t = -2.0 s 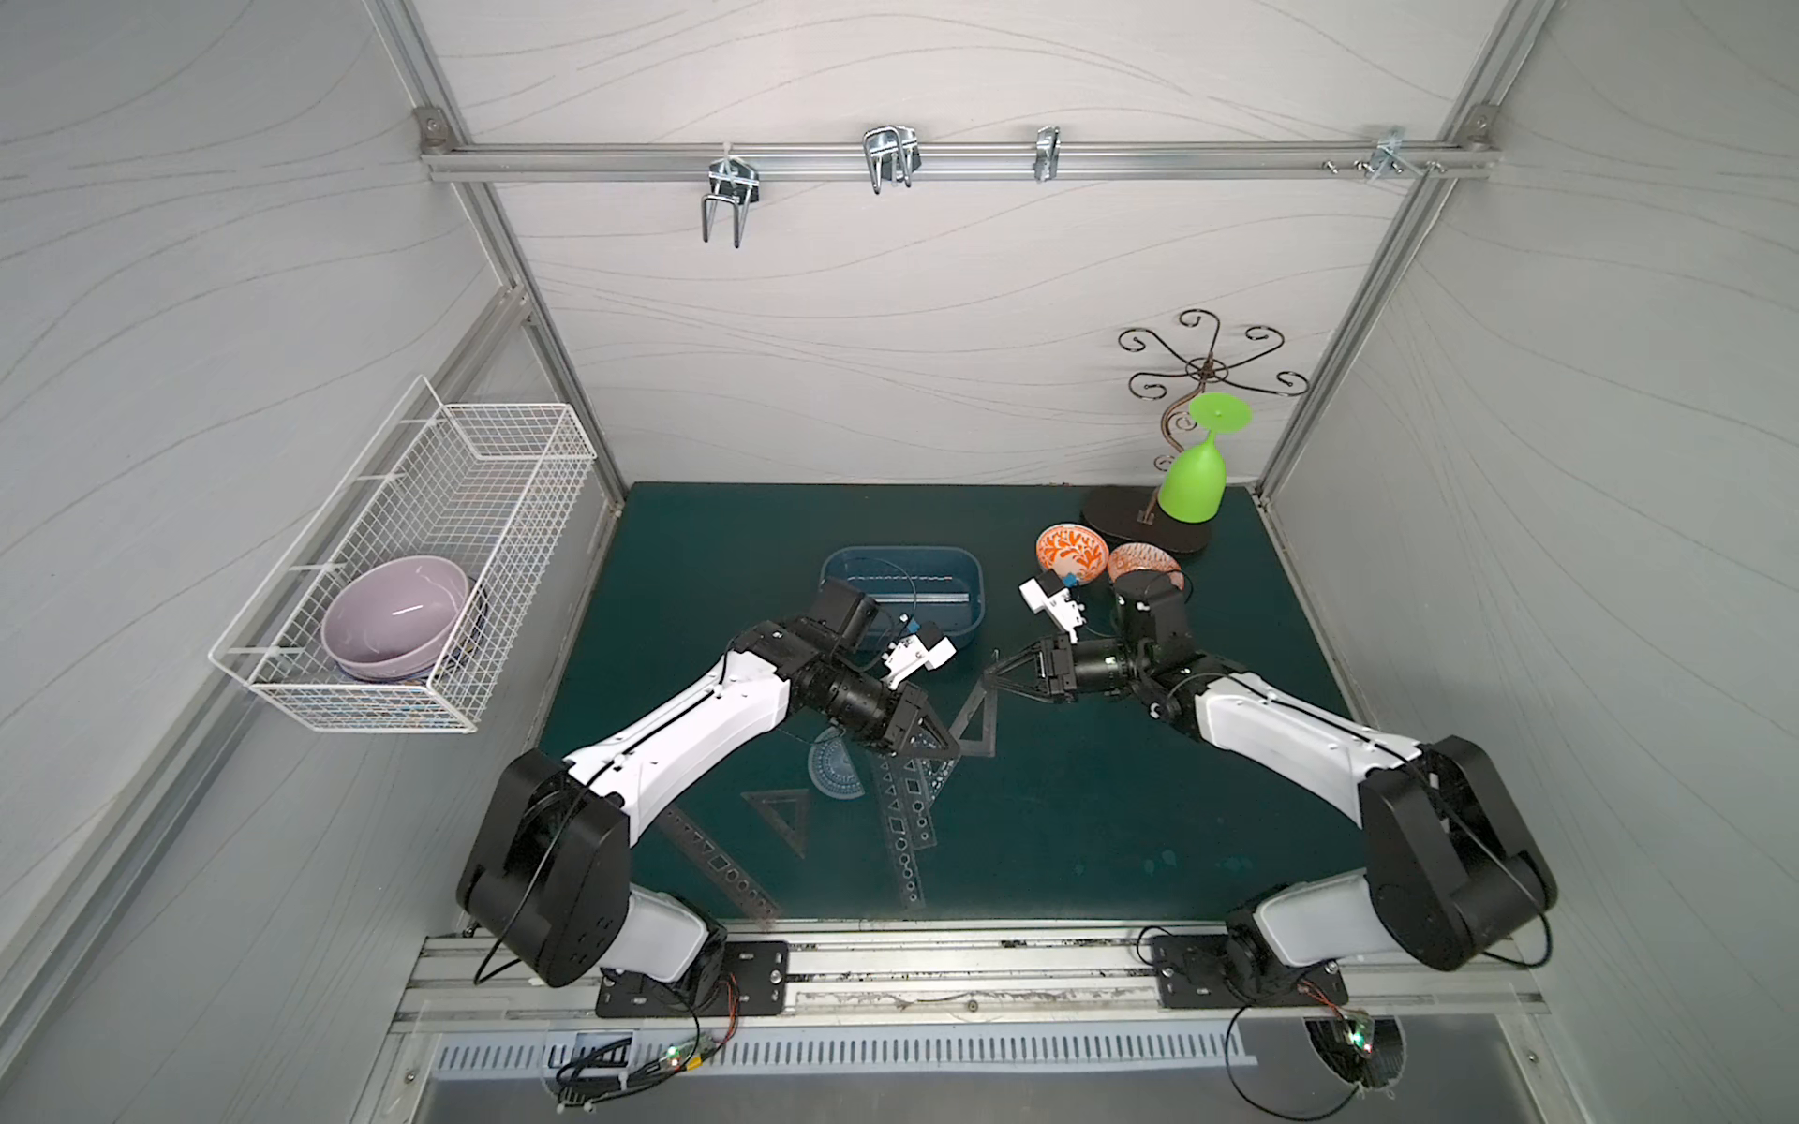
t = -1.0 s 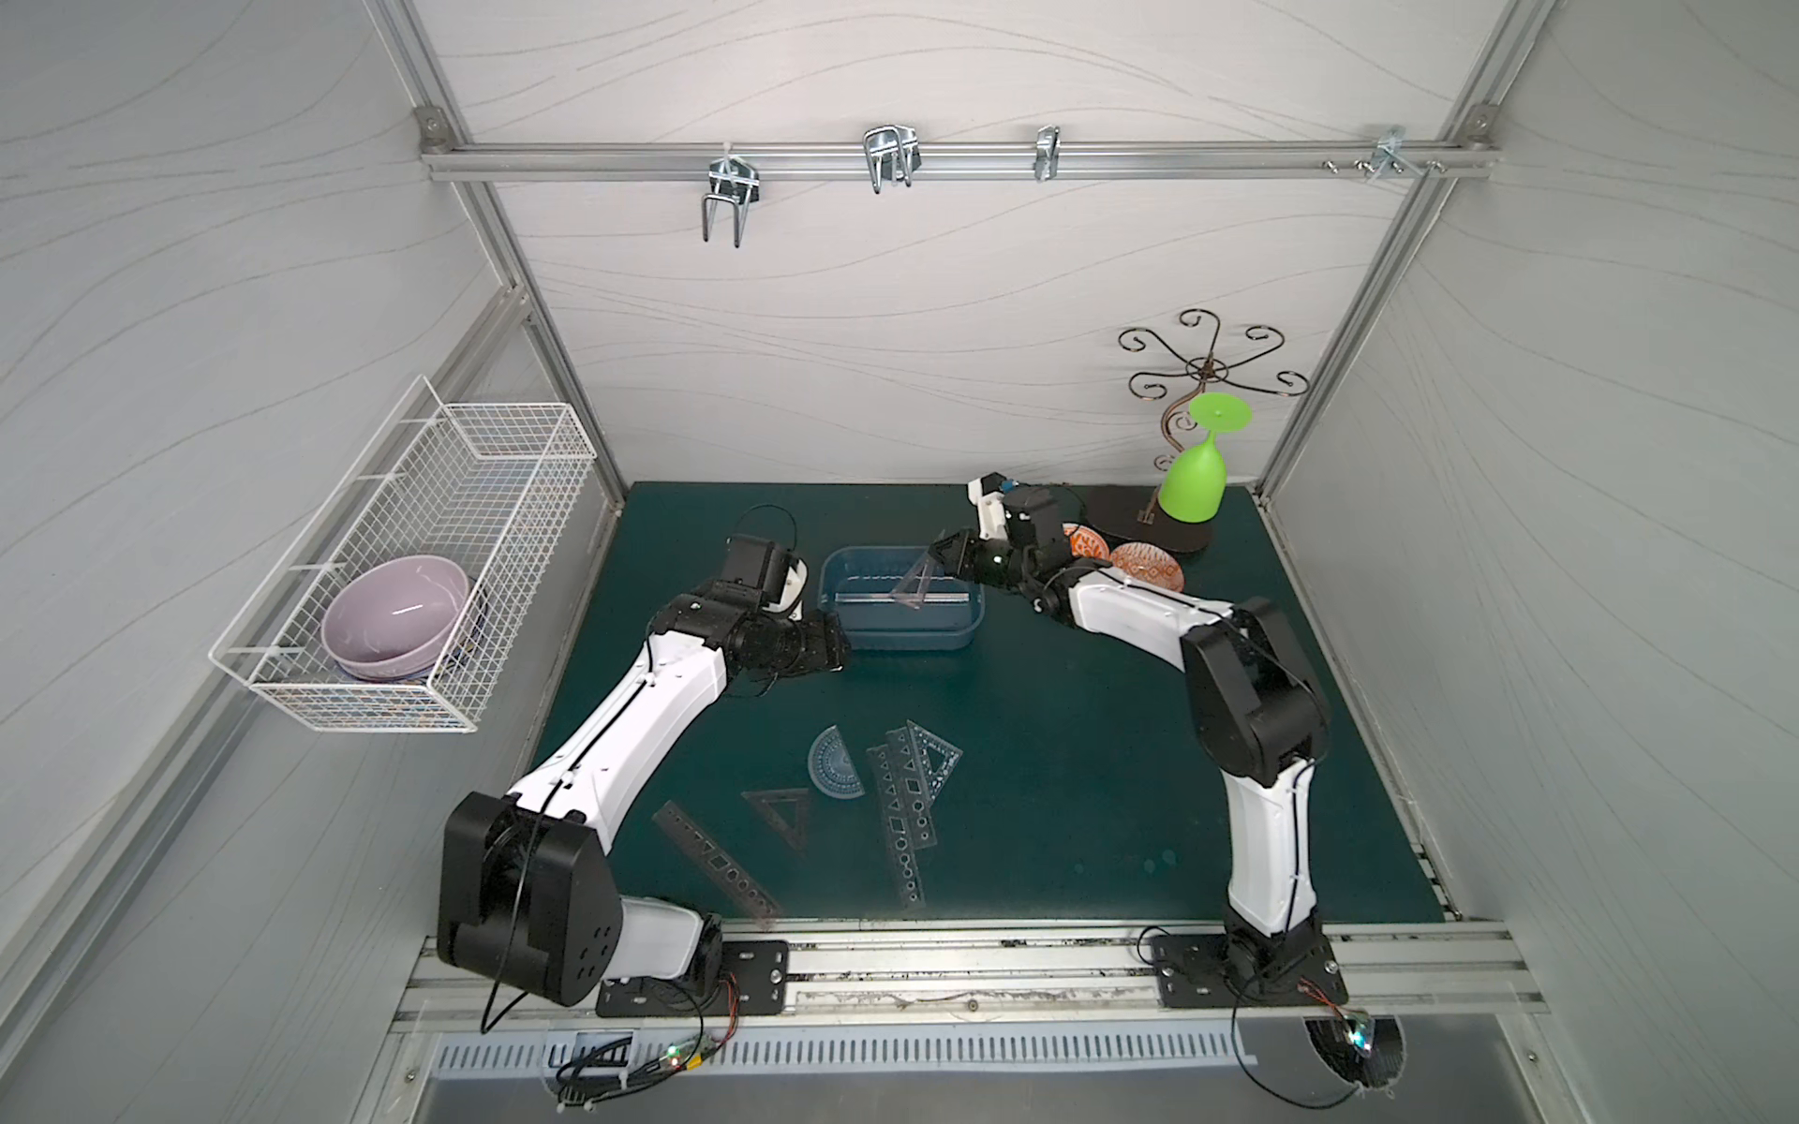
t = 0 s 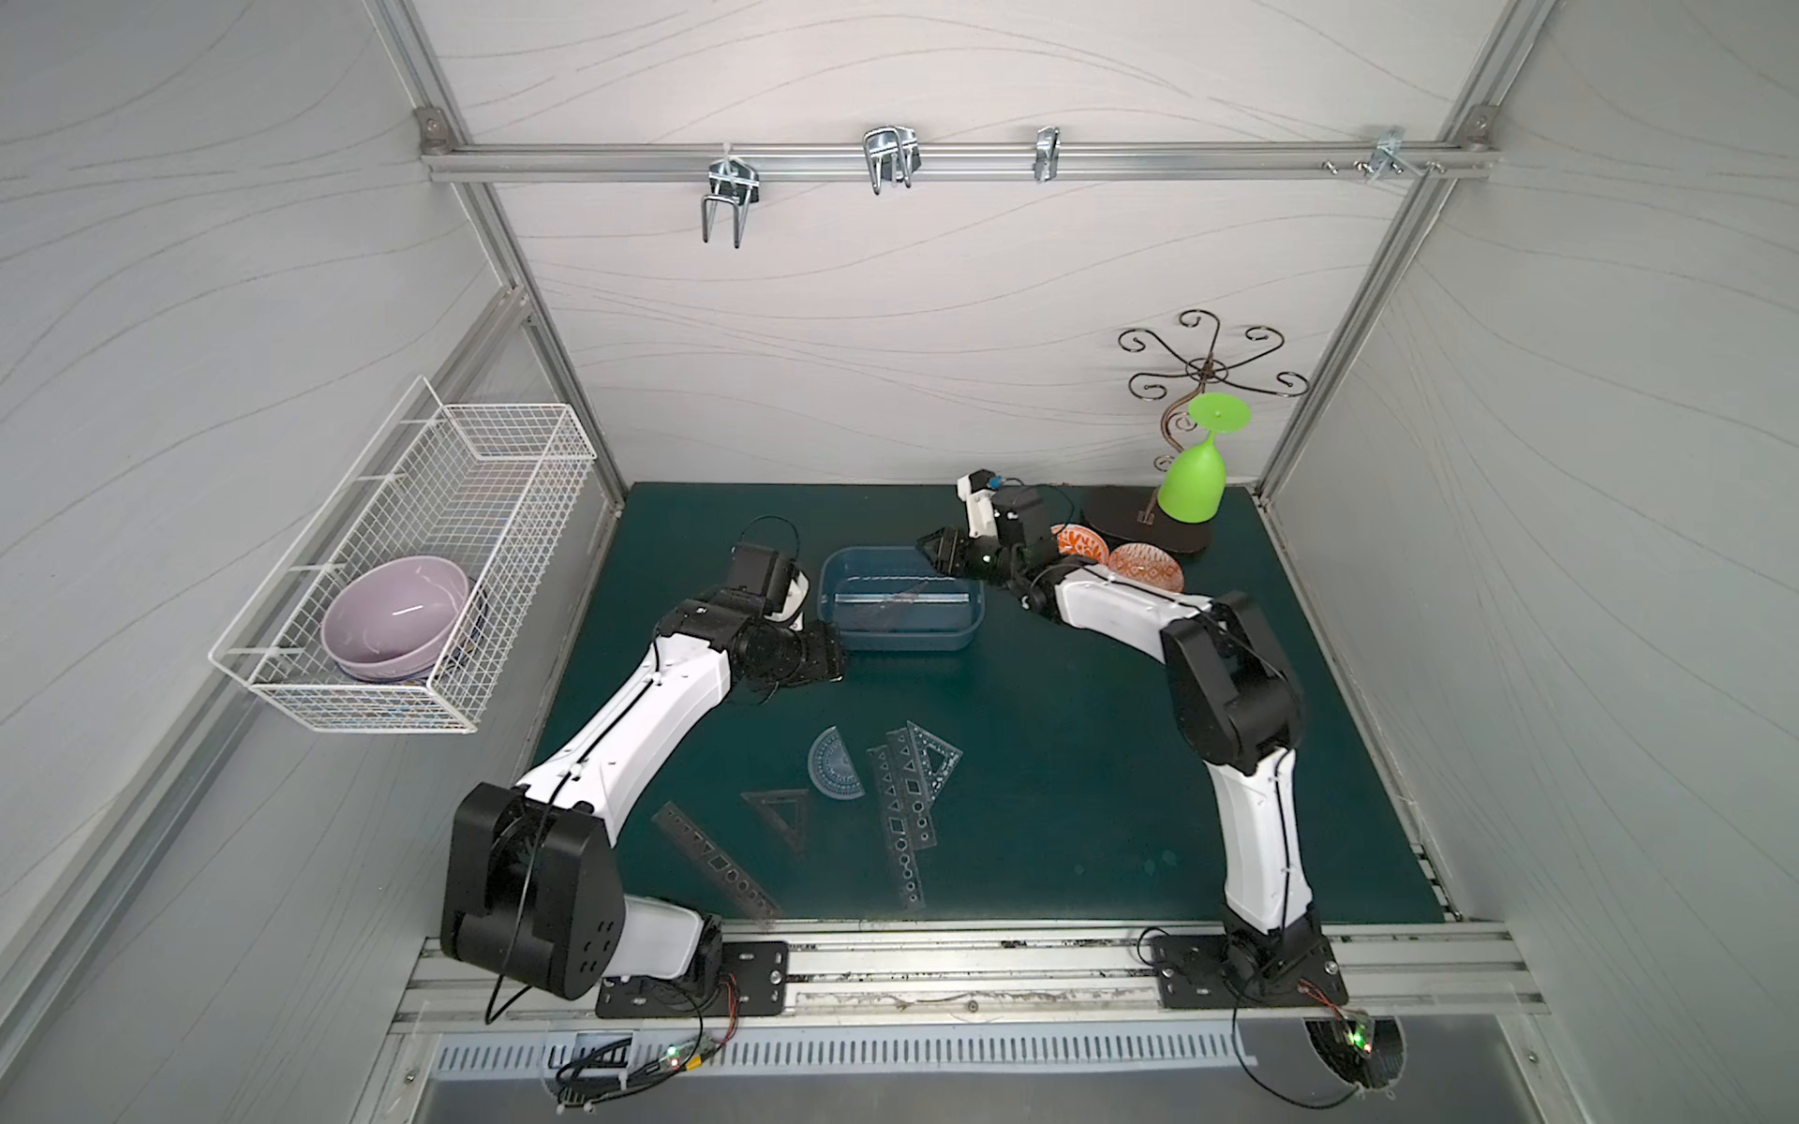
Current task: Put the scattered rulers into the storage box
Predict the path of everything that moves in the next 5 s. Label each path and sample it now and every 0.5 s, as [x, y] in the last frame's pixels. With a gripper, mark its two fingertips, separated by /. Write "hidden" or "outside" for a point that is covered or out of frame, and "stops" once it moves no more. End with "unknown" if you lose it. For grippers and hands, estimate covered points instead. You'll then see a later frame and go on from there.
clear triangle ruler: [930, 756] [930, 756] [930, 756] [930, 756] [928, 756] [929, 754] [939, 745] [961, 734] stops
left gripper: [838, 677]/[846, 658] [851, 704]/[859, 682] [859, 709]/[867, 686] [860, 708]/[869, 686] [860, 710]/[869, 688] [862, 712]/[870, 690] [863, 714]/[871, 691] [863, 714]/[871, 691] [861, 714]/[869, 691] [865, 717]/[875, 695] [886, 727]/[897, 709]
right gripper: [916, 542]/[928, 565] [956, 647]/[972, 669] [963, 703]/[979, 723] [932, 745]/[947, 762] [920, 755]/[934, 772] [922, 753]/[933, 767] [930, 745]/[939, 756] [957, 732]/[965, 744] [947, 740]/[957, 755] [957, 744]/[969, 760] [994, 720]/[1008, 739]

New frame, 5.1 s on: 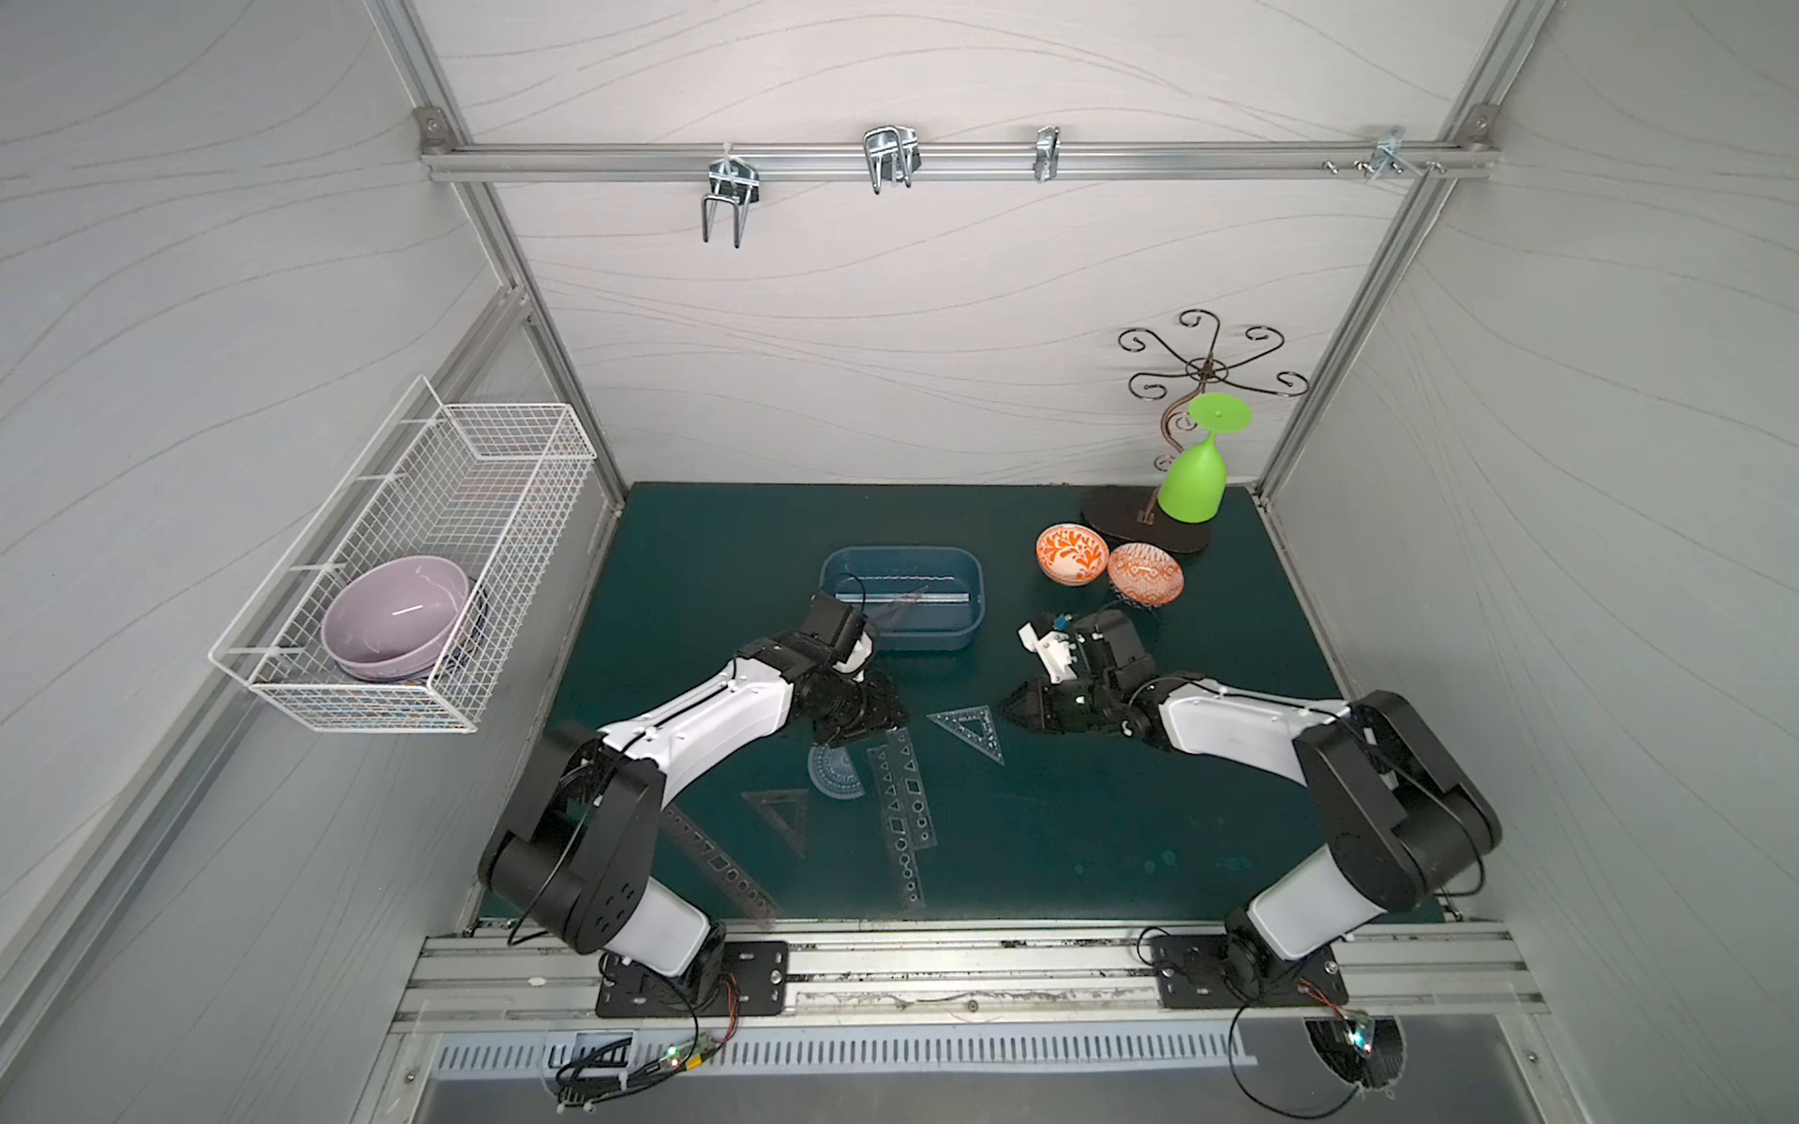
clear triangle ruler: [970, 731] [970, 731] [970, 731] [970, 731] [972, 731] [973, 730] [976, 728] [977, 724] [973, 693] [975, 655] [968, 639]
left gripper: [894, 731]/[905, 714] [917, 727]/[931, 710] [921, 723]/[935, 706] [922, 722]/[936, 705] [934, 722]/[948, 708] [943, 721]/[954, 708] [948, 716]/[956, 708] [951, 707]/[957, 702] [940, 679]/[945, 673] [941, 648]/[944, 640] [931, 641]/[934, 633]
right gripper: [1001, 705]/[1015, 725] [984, 715]/[998, 729] [989, 721]/[1003, 735] [992, 722]/[1006, 736] [992, 722]/[1006, 736] [993, 721]/[1007, 735] [996, 719]/[1010, 733] [1002, 715]/[1016, 730] [1011, 685]/[1023, 704] [991, 664]/[1010, 689] [992, 647]/[1001, 662]

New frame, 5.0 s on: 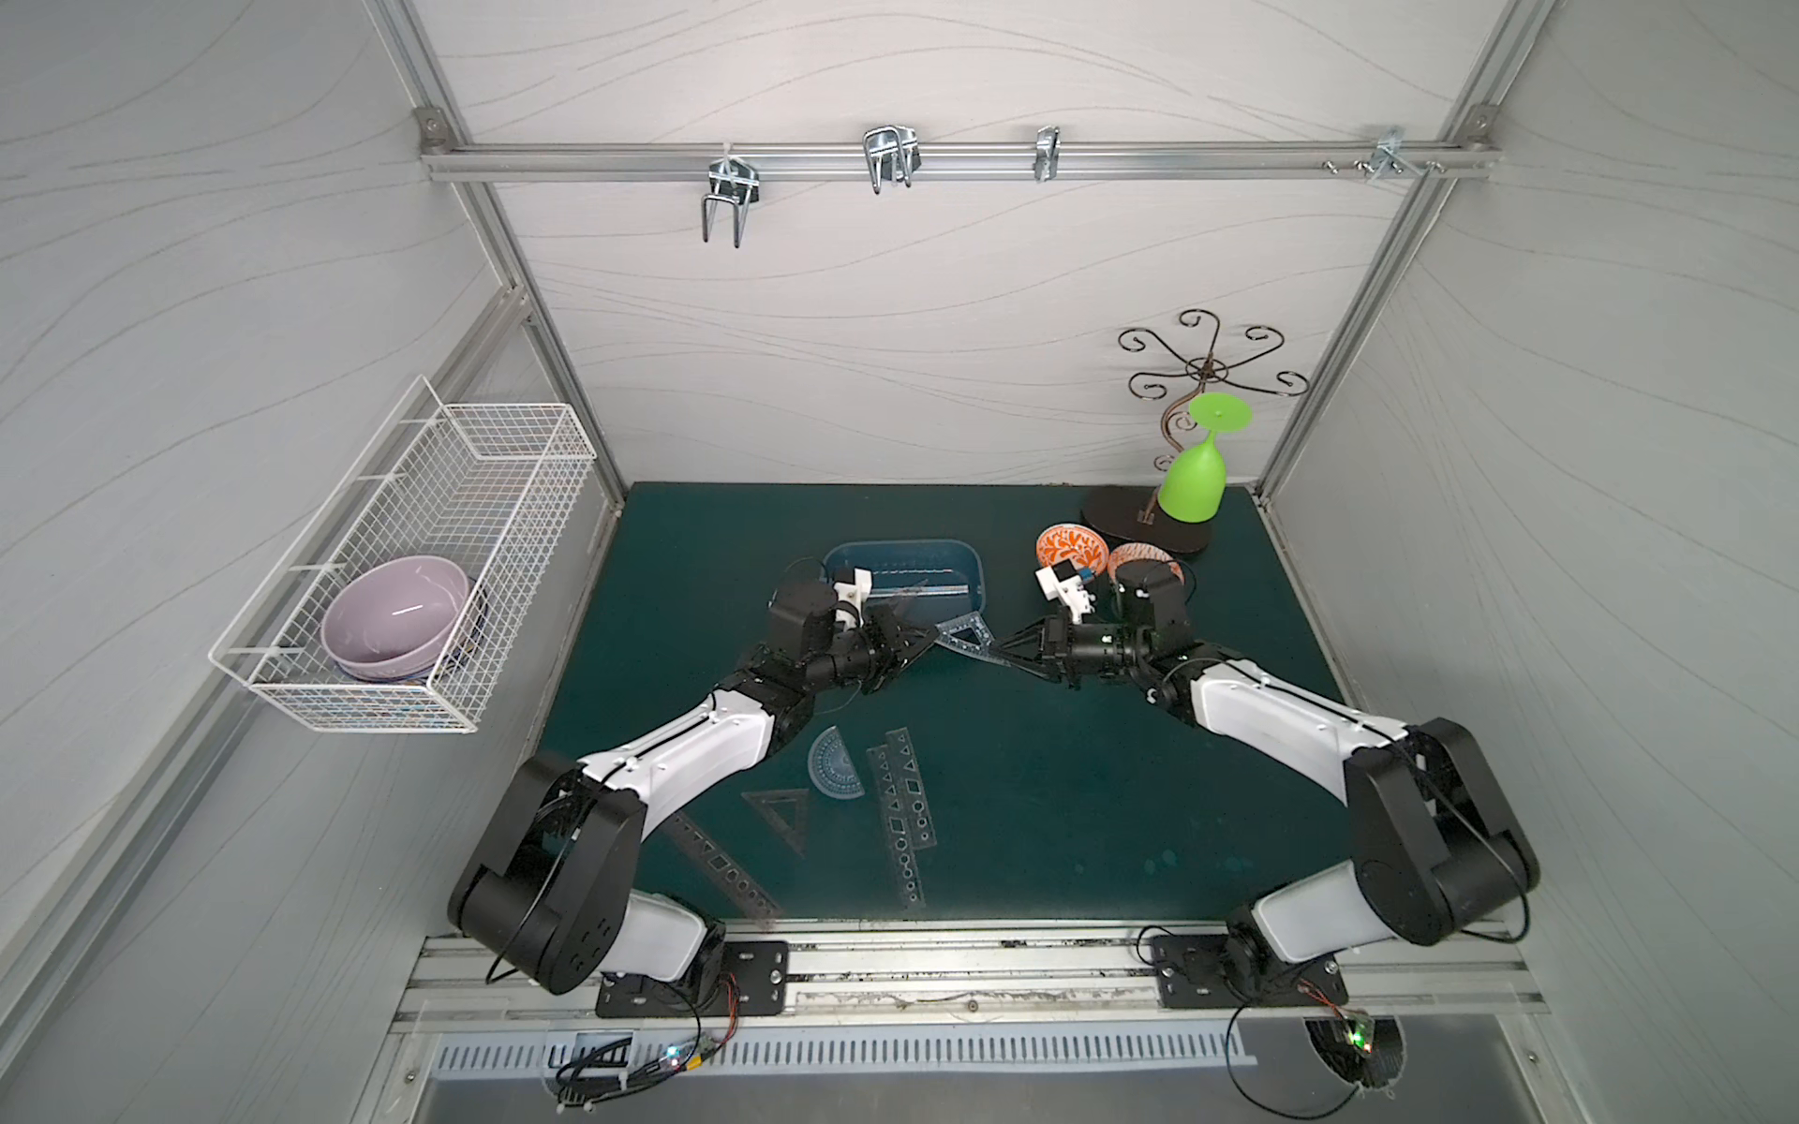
clear triangle ruler: [967, 638] [924, 612] [880, 587] [874, 593] [872, 607] stops
short clear stencil ruler: [914, 787] [914, 787] [914, 787] [914, 787] [914, 787] [914, 787] [914, 787] [914, 787] [952, 762] stops
left gripper: [930, 641]/[933, 632] [890, 650]/[895, 636] [849, 659]/[857, 640] [841, 663]/[849, 643] [843, 663]/[851, 643] [835, 737]/[846, 719] [828, 765]/[839, 748] [826, 764]/[838, 747] [840, 760]/[851, 743] [867, 755]/[878, 738] [901, 755]/[913, 740]
right gripper: [992, 646]/[1001, 660] [948, 617]/[955, 628] [903, 588]/[909, 596] [901, 585]/[910, 595] [921, 561]/[934, 574] [913, 701]/[931, 721] [906, 781]/[925, 801] [905, 787]/[925, 806] [950, 762]/[965, 779] [963, 758]/[975, 773] [985, 744]/[998, 760]

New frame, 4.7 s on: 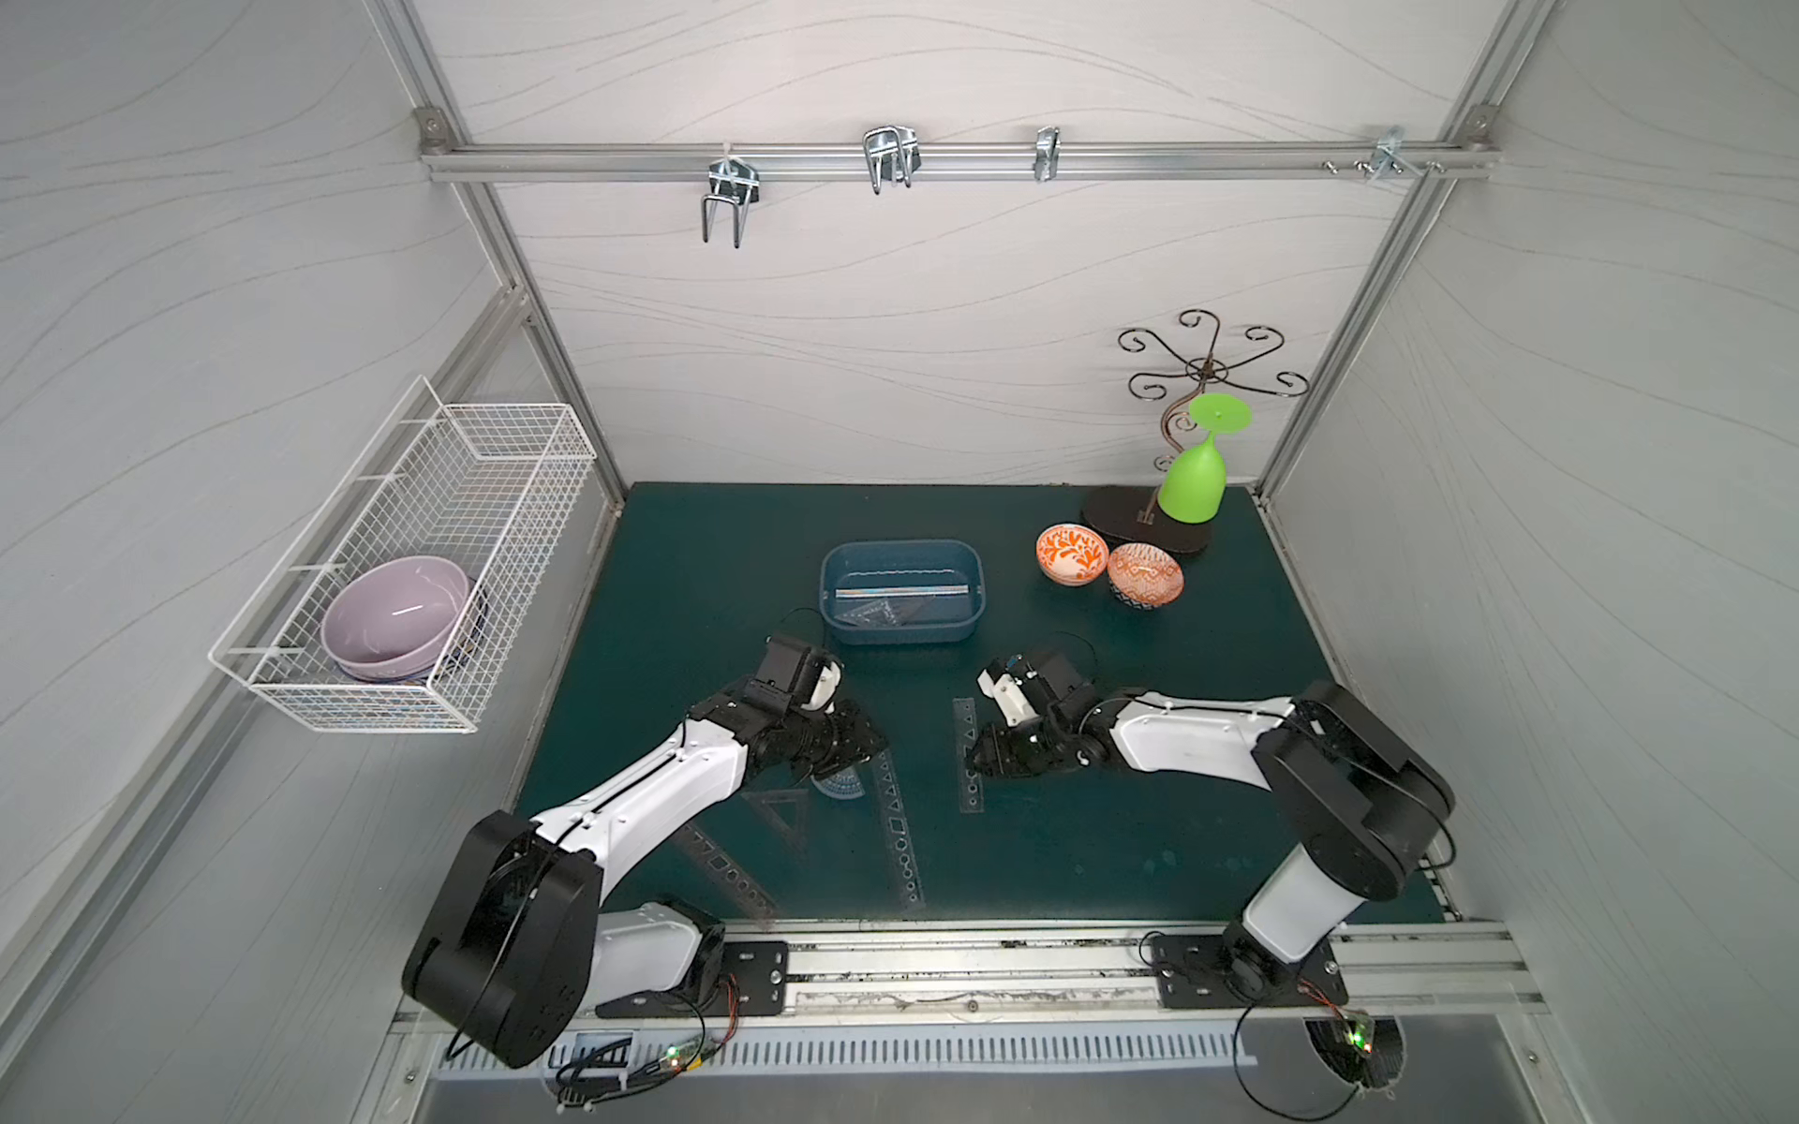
short clear stencil ruler: [967, 753] [956, 753] [956, 753] [956, 753] [957, 751] [959, 749] [959, 747] [969, 694] [973, 642] [962, 635] [952, 627]
left gripper: [877, 753]/[888, 736] [914, 756]/[925, 742] [935, 759]/[946, 745] [938, 765]/[949, 751] [942, 767]/[952, 753] [946, 767]/[954, 753] [944, 767]/[954, 753] [942, 731]/[954, 710] [941, 696]/[954, 671] stops
right gripper: [964, 759]/[975, 773] [995, 736]/[1009, 753] [998, 721]/[1012, 737] [987, 724]/[1001, 739] [973, 734]/[987, 748] [959, 737]/[973, 752] [954, 738]/[967, 750] [969, 688]/[979, 698] [980, 635]/[989, 646] [978, 619]/[989, 635] [976, 603]/[989, 623]

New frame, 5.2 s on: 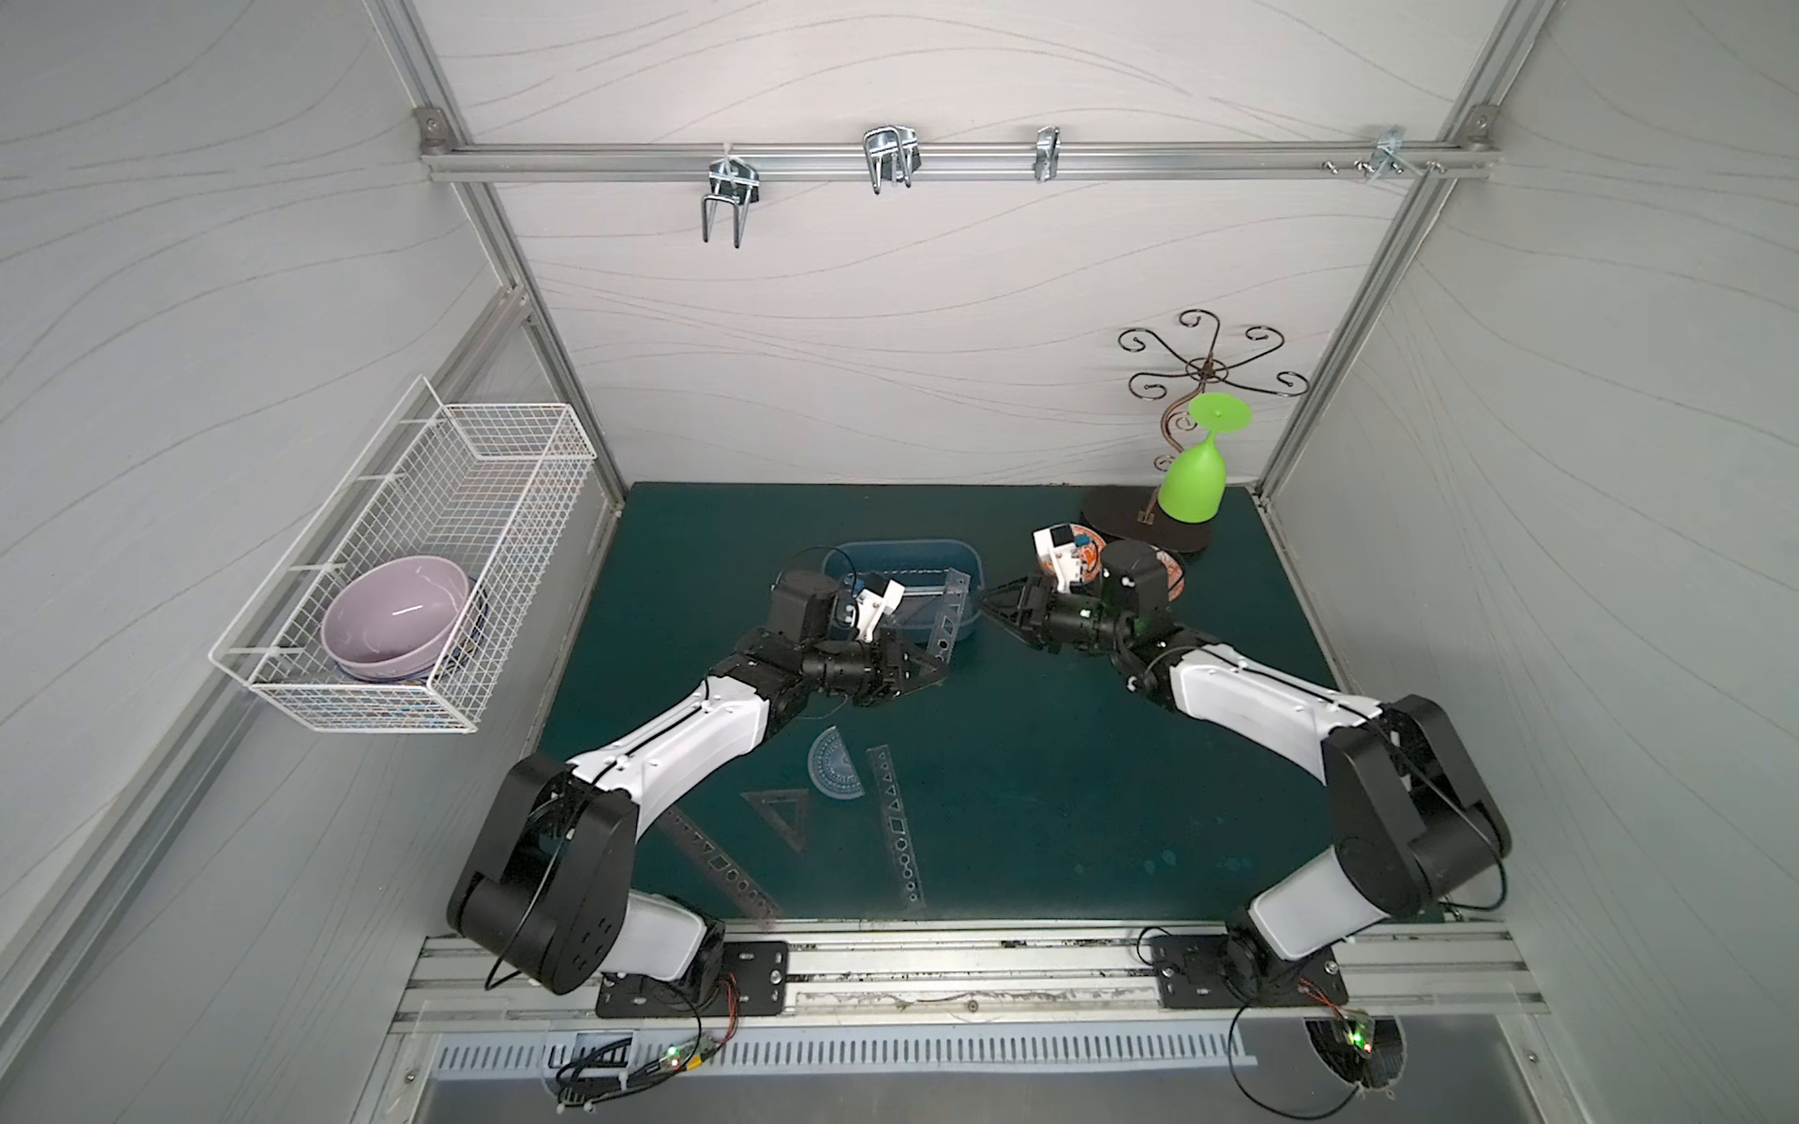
short clear stencil ruler: [947, 624] [941, 626] [937, 630] [930, 591] [908, 577] [882, 586] [881, 601] stops
left gripper: [939, 680]/[944, 666] [928, 682]/[934, 670] [925, 687]/[932, 673] [870, 668]/[879, 650] [832, 673]/[839, 651] [831, 677]/[837, 657] [832, 679]/[840, 660] [848, 719]/[857, 701] [868, 769]/[878, 752] [888, 818]/[899, 804] [909, 804]/[921, 790]
right gripper: [975, 596]/[989, 618] [959, 581]/[973, 599] [949, 576]/[959, 587] [955, 537]/[961, 545] [933, 532]/[938, 543] [898, 550]/[903, 566] [920, 522]/[930, 546] [934, 587]/[945, 609] [942, 679]/[953, 697] [950, 770]/[961, 784] [939, 771]/[952, 783]

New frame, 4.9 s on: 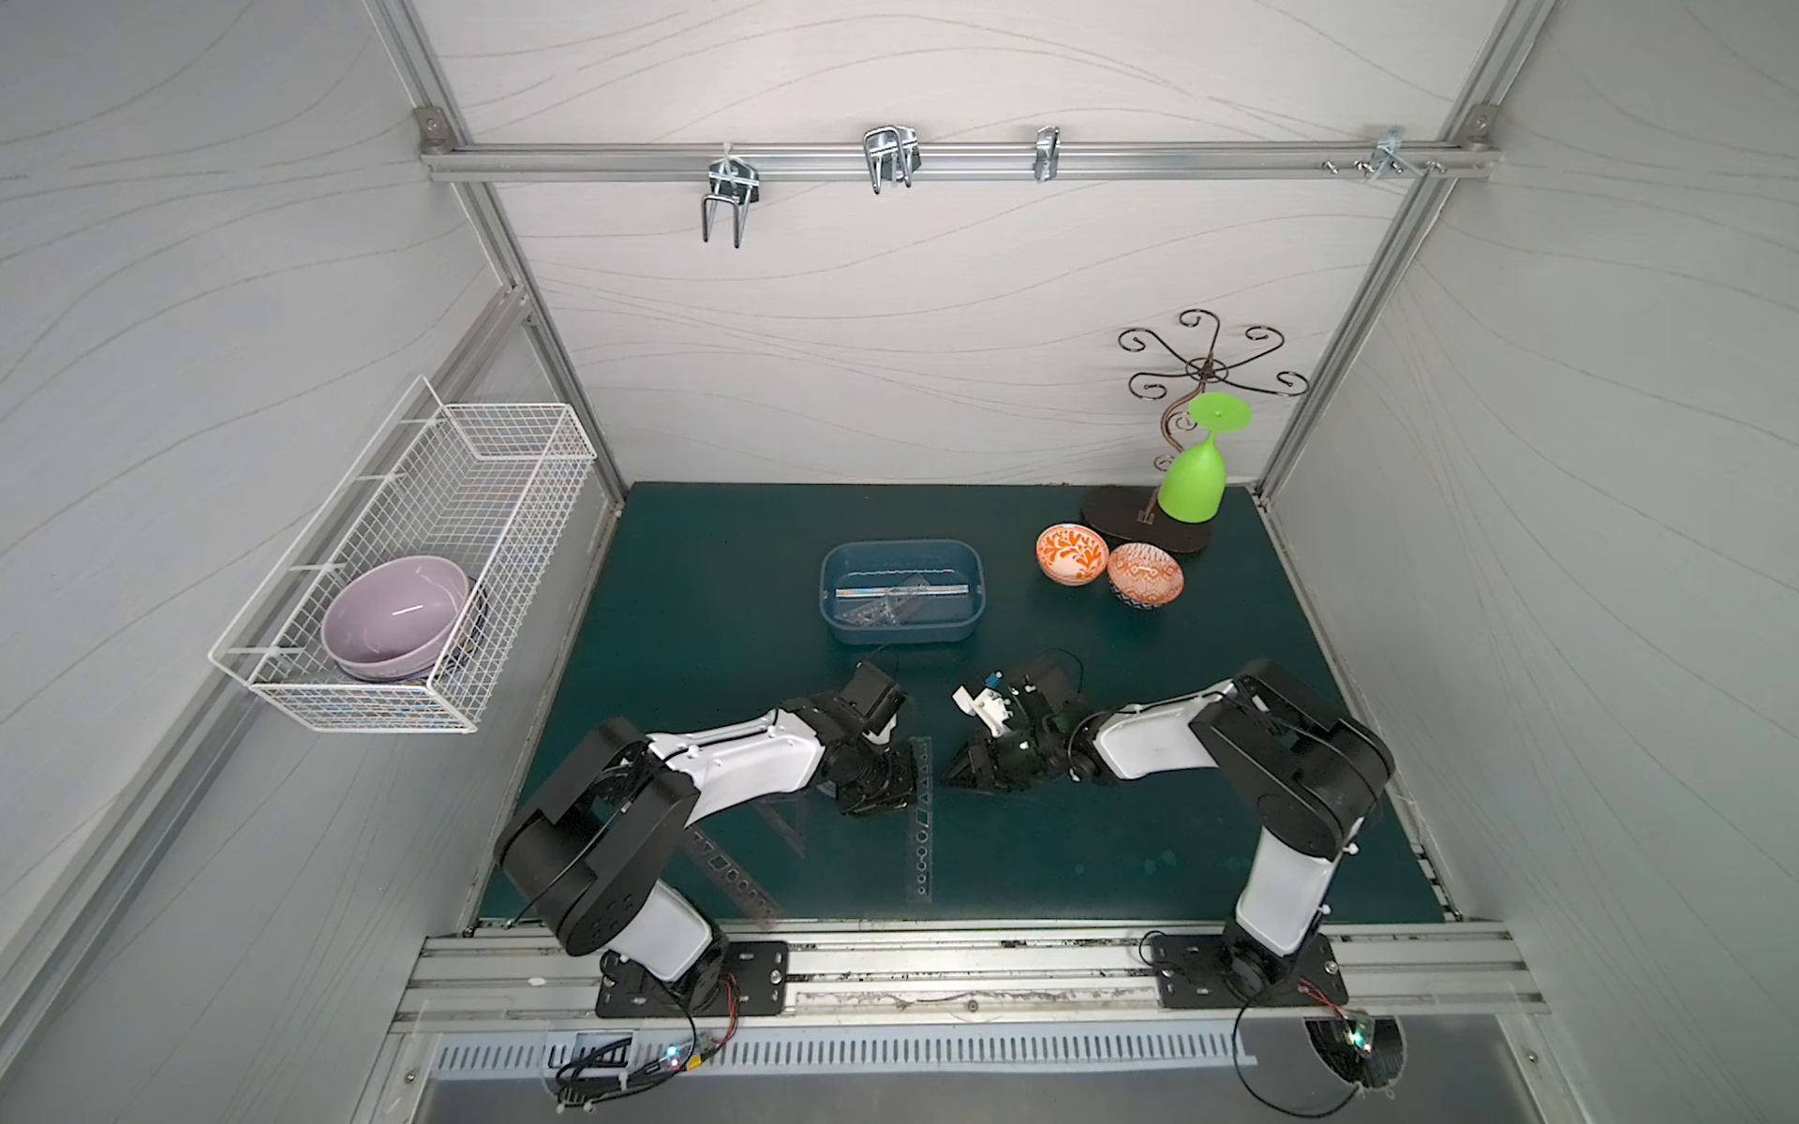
long clear stencil ruler: [922, 818] [939, 807] [940, 799] [939, 798] [939, 798] [939, 798] [939, 798] [939, 796] [946, 742] [951, 660] [941, 640]
left gripper: [908, 806]/[919, 792] [918, 792]/[930, 778] [922, 780]/[933, 766] [910, 776]/[921, 759] [918, 782]/[929, 767] [920, 786]/[931, 772] [921, 787]/[932, 773] [915, 785]/[928, 771] [906, 765]/[924, 746] [914, 728]/[931, 702] [928, 698]/[936, 681]
right gripper: [939, 773]/[953, 784] [937, 762]/[949, 773] [943, 763]/[957, 775] [959, 767]/[973, 780] [959, 761]/[973, 775] [953, 753]/[967, 767] [939, 756]/[953, 768] [933, 762]/[946, 773] [945, 715]/[955, 725] [955, 635]/[963, 643] [946, 612]/[955, 622]

